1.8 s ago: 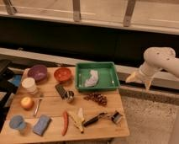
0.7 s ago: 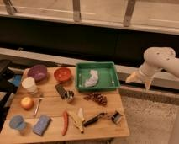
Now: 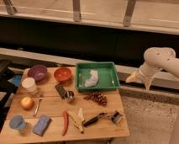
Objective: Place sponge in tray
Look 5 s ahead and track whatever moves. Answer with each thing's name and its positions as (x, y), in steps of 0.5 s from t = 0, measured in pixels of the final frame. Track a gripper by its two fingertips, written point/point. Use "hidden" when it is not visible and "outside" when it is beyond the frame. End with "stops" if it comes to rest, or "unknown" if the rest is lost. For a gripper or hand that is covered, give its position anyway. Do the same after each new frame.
robot's right gripper: (129, 81)/(149, 88) (120, 80)/(140, 85) (100, 79)/(119, 82) (93, 80)/(112, 82) (99, 85)/(118, 86) (88, 89)/(107, 90) (74, 89)/(93, 88) (73, 90)/(92, 88) (56, 95)/(76, 91) (40, 108)/(60, 99) (39, 109)/(59, 99)

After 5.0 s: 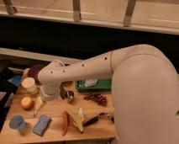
blue sponge: (42, 125) (42, 125) (42, 125) (40, 126) (39, 127) (39, 125) (42, 116) (51, 101) (67, 84) (68, 83) (81, 75)
robot's right gripper: (39, 109)/(59, 99) (36, 114)/(56, 104) (33, 120)/(53, 110) (33, 122)/(53, 113) (39, 122)/(49, 117) (44, 118)/(45, 117) (48, 110)/(49, 109) (59, 94)/(60, 94) (76, 80)/(77, 80) (77, 79)/(78, 79) (84, 76)/(85, 77)

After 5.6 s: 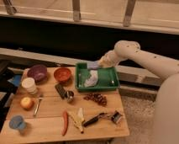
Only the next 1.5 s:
blue sponge: (96, 65) (106, 68) (107, 71) (105, 78)
robot's right gripper: (102, 65)/(103, 65) (116, 67)/(120, 70) (109, 68)/(119, 77) (106, 69)/(117, 80)

